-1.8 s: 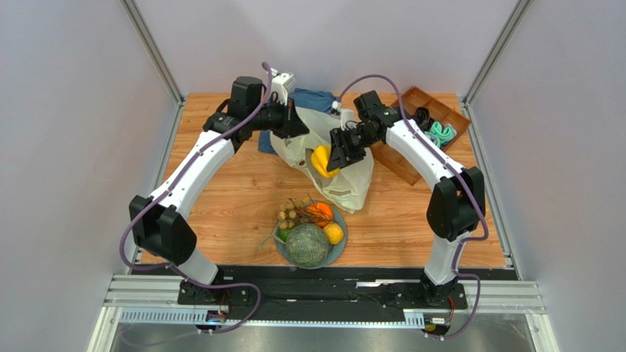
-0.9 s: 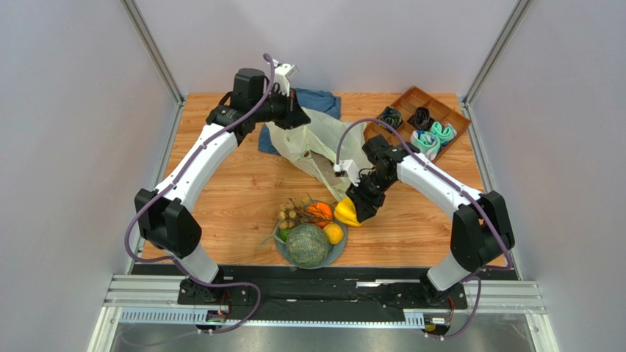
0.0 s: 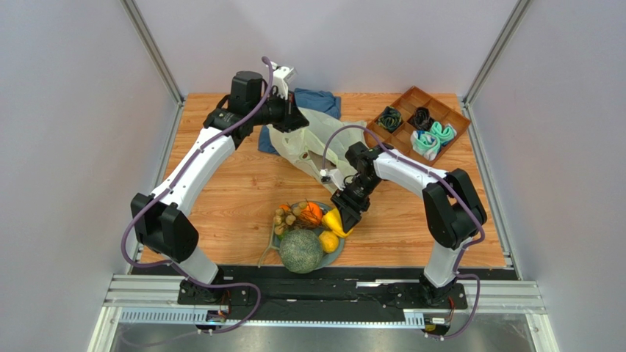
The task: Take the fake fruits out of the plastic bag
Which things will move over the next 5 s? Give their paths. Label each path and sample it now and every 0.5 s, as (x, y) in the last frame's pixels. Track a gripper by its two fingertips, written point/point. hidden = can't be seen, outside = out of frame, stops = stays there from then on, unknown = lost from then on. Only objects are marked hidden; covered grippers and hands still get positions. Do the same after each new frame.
dark purple round fruit: hidden hidden hidden hidden hidden (338, 155) (339, 154) (340, 159) (344, 157) (338, 212) (322, 189)
robot's left gripper: (308, 122)/(308, 122) (309, 122)/(309, 122) (312, 119)/(312, 119) (314, 126)/(314, 126) (312, 130)/(312, 130) (312, 129)/(312, 129) (316, 132)/(316, 132) (317, 134)/(317, 134) (316, 133)/(316, 133) (314, 137)/(314, 137) (309, 135)/(309, 135)
robot's right gripper: (344, 232)/(349, 223) (338, 233)/(347, 221) (358, 178)/(372, 158) (342, 154)/(342, 153) (341, 183)/(341, 183) (347, 166)/(347, 166) (337, 154)/(346, 145) (338, 163)/(344, 157) (341, 163)/(346, 153) (335, 217)/(337, 207) (319, 193)/(322, 184)

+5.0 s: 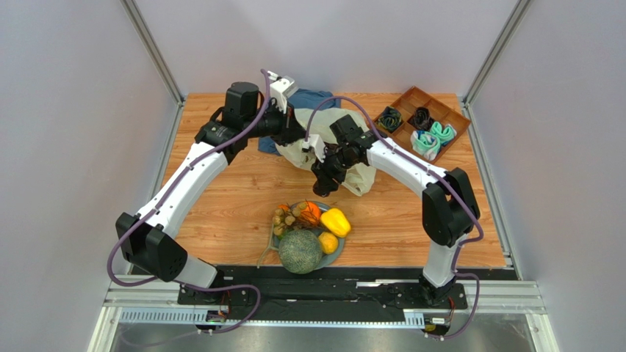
dark purple round fruit: (322, 188) (325, 199) (324, 213) (336, 231) (324, 197) (324, 201) (324, 208) stops
robot's right gripper: (320, 192)/(322, 183) (323, 202)/(325, 192) (323, 218)/(323, 207) (336, 240)/(334, 227) (322, 190)/(325, 180) (323, 206)/(325, 198) (322, 211)/(324, 205) (321, 208)/(326, 199) stops

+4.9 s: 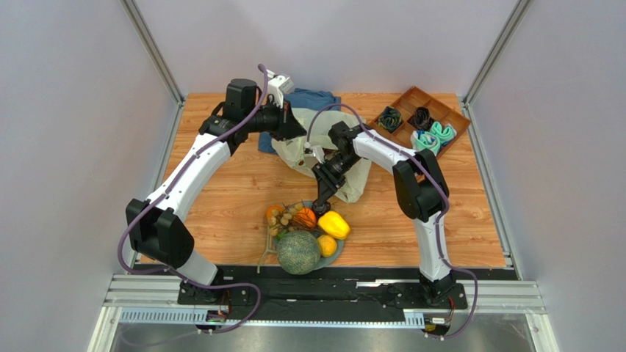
pale plastic bag: (325, 150) (325, 150) (326, 151) (328, 151) (326, 145) (324, 138) (337, 137) (335, 144) (333, 152) (330, 159) (329, 161)
bunch of red grapes: (322, 148) (322, 148) (321, 148) (321, 147) (326, 145) (331, 143) (332, 124) (339, 140) (325, 188) (312, 208) (307, 217)
robot's left gripper: (307, 132)/(307, 132) (307, 132)/(307, 132) (307, 131)/(307, 131) (309, 128)/(309, 128) (317, 114)/(317, 114) (319, 119)/(319, 119) (313, 118)/(313, 118) (294, 112)/(314, 124) (263, 110)/(286, 125) (219, 118)/(246, 130) (212, 127)/(238, 136)
robot's right gripper: (319, 204)/(322, 201) (319, 207)/(325, 200) (323, 185)/(330, 175) (326, 153)/(333, 144) (328, 145)/(337, 129) (332, 142)/(332, 140) (338, 121)/(338, 121) (345, 130)/(345, 130) (329, 184)/(329, 184) (313, 200)/(313, 200) (311, 209)/(311, 209)

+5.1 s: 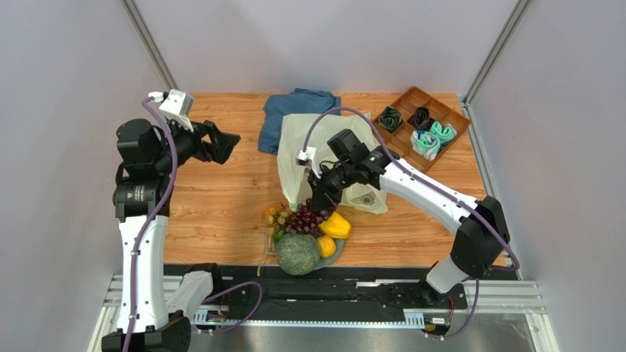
pale plastic bag: (329, 161) (329, 161) (330, 162) (330, 162) (331, 160) (332, 153) (327, 148) (324, 148) (324, 149) (319, 138) (304, 117)
robot's left gripper: (212, 126)/(238, 135) (217, 124)/(242, 132) (229, 130)/(251, 136) (262, 150)/(281, 153) (273, 149)/(290, 150) (287, 133)/(287, 133) (277, 91)/(277, 91) (242, 73)/(260, 76) (249, 108)/(271, 116) (244, 117)/(267, 127) (244, 122)/(267, 132)
robot's right gripper: (311, 210)/(311, 210) (307, 218)/(311, 208) (313, 212)/(318, 198) (352, 172)/(367, 159) (367, 170)/(384, 160) (358, 135)/(358, 135) (339, 118)/(347, 113) (344, 112)/(368, 98) (359, 146)/(382, 134) (354, 112)/(354, 112) (340, 84)/(364, 76)

